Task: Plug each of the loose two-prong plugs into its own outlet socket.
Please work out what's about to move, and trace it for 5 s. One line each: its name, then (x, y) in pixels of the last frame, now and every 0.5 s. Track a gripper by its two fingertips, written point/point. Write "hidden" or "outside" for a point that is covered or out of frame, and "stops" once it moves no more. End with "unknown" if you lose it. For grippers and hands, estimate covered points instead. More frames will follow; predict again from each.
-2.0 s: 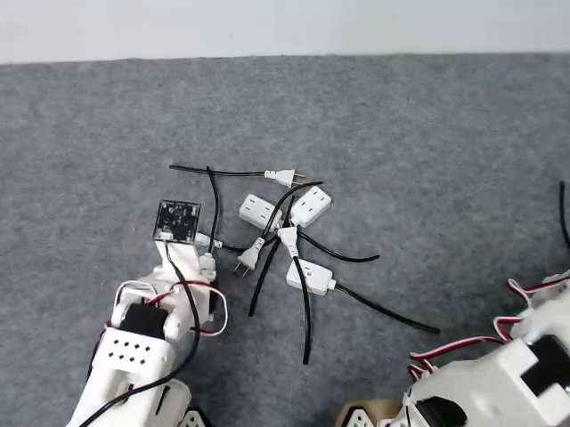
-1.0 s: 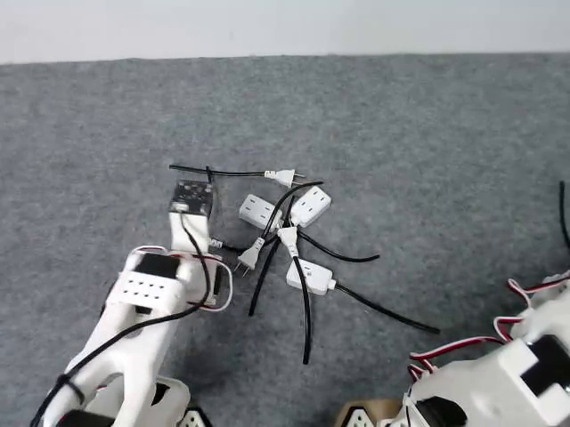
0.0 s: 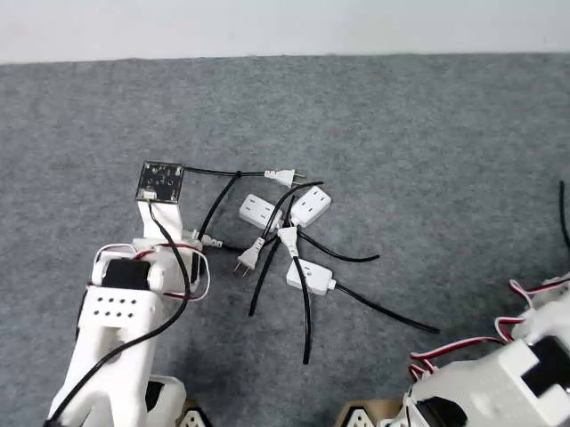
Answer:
white outlet socket with black cord: (184, 272) (184, 272) (184, 272) (193, 272) (205, 280) (213, 290) stops
left gripper: (168, 271)/(201, 275) (162, 274)/(218, 281) (165, 275)/(214, 286) (176, 276)/(213, 287) (190, 283)/(221, 287) (198, 292)/(230, 293) (188, 295)/(237, 294) (163, 291)/(222, 283) (145, 285)/(201, 268) (141, 281)/(194, 262) (141, 281)/(194, 262)
right gripper: (545, 316)/(565, 327) (545, 316)/(565, 327) (545, 316)/(565, 327) (545, 316)/(565, 327) (545, 316)/(565, 327) (545, 316)/(565, 327) (542, 310)/(563, 322) (501, 280)/(523, 289) (404, 274)/(426, 274) (320, 301)/(340, 291) (294, 313)/(312, 300)

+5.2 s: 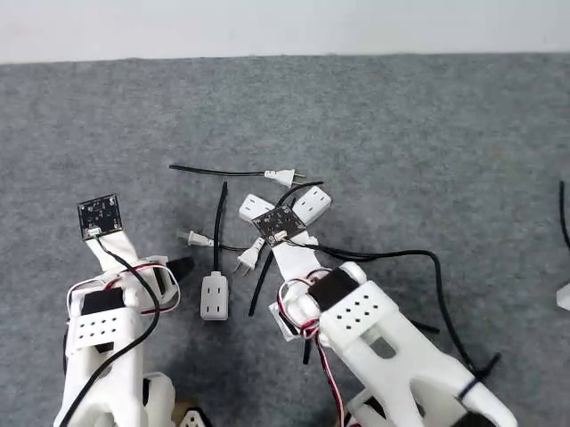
white outlet socket with black cord: (215, 293) (215, 293) (215, 293) (215, 293) (215, 293) (215, 293) (215, 293) (215, 293) (214, 293) (213, 293) (211, 281)
white two-prong plug with black cord: (290, 246) (290, 247) (283, 244) (267, 243) (263, 238) (263, 238) (268, 244) (276, 251) (284, 256) (297, 252) (301, 251)
left gripper: (141, 281)/(194, 262) (141, 281)/(194, 262) (140, 281)/(193, 262) (140, 281)/(193, 262) (140, 281)/(193, 262) (140, 281)/(193, 262) (144, 284)/(198, 267) (148, 287)/(204, 272) (157, 291)/(212, 280) (182, 294)/(229, 294) (196, 284)/(228, 283)
right gripper: (293, 312)/(312, 301) (297, 307)/(307, 302) (296, 276)/(305, 270) (276, 233)/(285, 228) (253, 219)/(262, 214) (252, 224)/(261, 219) (259, 232)/(268, 228) (268, 240)/(278, 238) (278, 245)/(288, 245) (292, 239)/(302, 240) (297, 237)/(306, 237)

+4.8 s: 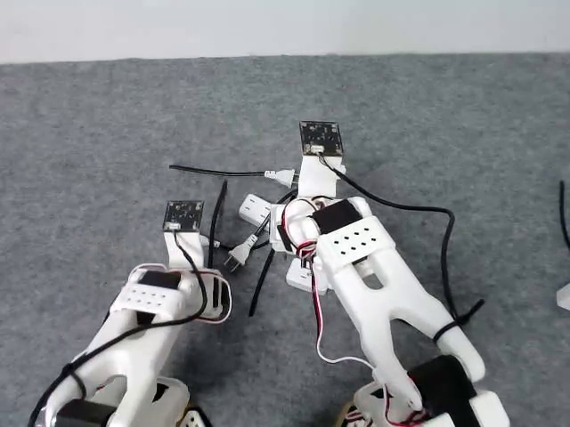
white outlet socket with black cord: (208, 290) (214, 272) (219, 274) stops
white two-prong plug with black cord: (302, 251) (301, 251) (299, 252) (289, 258) (279, 264) (277, 269) stops
white two-prong plug with black cord: (247, 246) (248, 246) (252, 246) (254, 247) (256, 249) stops
left gripper: (193, 292)/(224, 294) (200, 276)/(234, 271) (200, 274)/(243, 265) (176, 275)/(222, 264) (151, 276)/(202, 263) (141, 276)/(193, 261) stops
right gripper: (297, 237)/(306, 238) (297, 237)/(306, 237) (295, 239)/(304, 239) (285, 245)/(295, 244) (275, 250)/(285, 249) (271, 255)/(283, 252) (272, 258)/(286, 254) stops

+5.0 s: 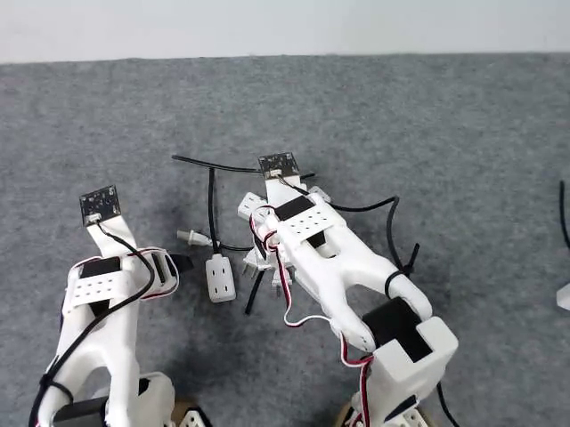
white two-prong plug with black cord: (281, 271) (281, 270) (252, 254) (236, 266) (226, 270) (227, 276) (228, 282) (226, 282) (221, 268) (219, 262) (218, 260)
left gripper: (141, 274)/(193, 262) (141, 274)/(193, 262) (141, 274)/(175, 268) (146, 276)/(166, 278) (156, 283)/(170, 293) (159, 285)/(172, 296) (163, 288)/(174, 299) (163, 288)/(173, 299) (149, 285)/(161, 294) stops
right gripper: (273, 258)/(290, 255) (276, 256)/(288, 254) (248, 242)/(258, 240) (231, 260)/(242, 256) (221, 267)/(232, 262) (222, 272)/(232, 267) (223, 277)/(233, 272) (222, 277)/(231, 271) (217, 265)/(226, 260) (215, 261)/(225, 256) (213, 259)/(223, 254)

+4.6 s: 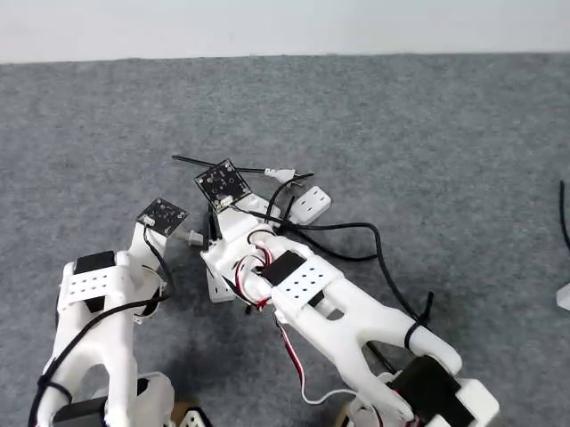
white outlet socket with black cord: (219, 274) (220, 275) (222, 281) (231, 299) (247, 320) (265, 334) (274, 338) (274, 338) (274, 338) (288, 353) (280, 356)
white two-prong plug with black cord: (219, 262) (217, 260) (220, 266) (230, 286) (247, 306) (265, 321) (289, 316) (325, 292) (360, 269) stops
left gripper: (145, 284)/(159, 293) (145, 284)/(159, 293) (145, 284)/(159, 293) (145, 284)/(159, 293) (145, 284)/(159, 293) (145, 284)/(159, 293) (168, 294)/(187, 308) (226, 321)/(257, 347) (283, 347)/(328, 385) (272, 317)/(311, 338) (272, 309)/(297, 323)
right gripper: (215, 261)/(224, 255) (213, 258)/(223, 253) (215, 264)/(225, 259) (225, 283)/(235, 278) (242, 304)/(251, 297) (260, 320)/(269, 313) (285, 317)/(295, 310) (320, 293)/(330, 288) (354, 268)/(366, 266) stops

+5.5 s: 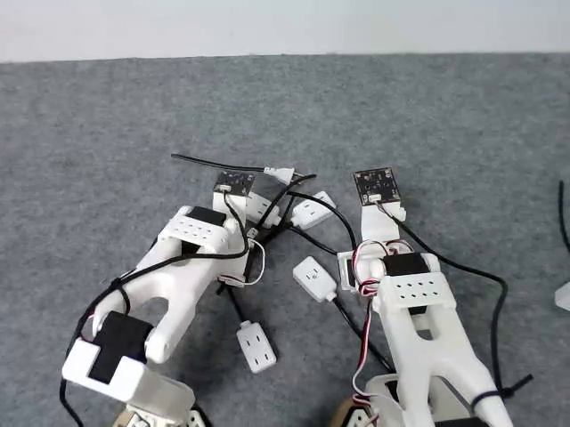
white outlet socket with black cord: (254, 342) (240, 337) (220, 302) stops
white two-prong plug with black cord: (359, 271) (359, 271) (359, 271) (358, 272) (358, 275) (361, 281) (361, 284) (359, 282) (321, 271) (258, 254) (233, 278)
white two-prong plug with black cord: (248, 238) (244, 234) (233, 223) (236, 227) stops
white two-prong plug with black cord: (206, 241) (206, 241) (196, 238) stops
left gripper: (228, 259)/(244, 263) (224, 254)/(240, 257) (196, 234)/(214, 237) (181, 251)/(226, 253) (165, 269)/(225, 267) (152, 286)/(211, 279) (159, 292)/(219, 289) (159, 292)/(220, 290) (159, 286)/(201, 289) (159, 278)/(169, 286) (175, 294)/(187, 305)
right gripper: (354, 270)/(365, 268) (354, 270)/(365, 268) (354, 270)/(365, 268) (352, 270)/(363, 268) (351, 271)/(362, 269) (352, 274)/(363, 270) (352, 274)/(363, 270) (350, 273)/(361, 269) (314, 267)/(324, 261) (255, 259)/(264, 251) (229, 281)/(238, 273)

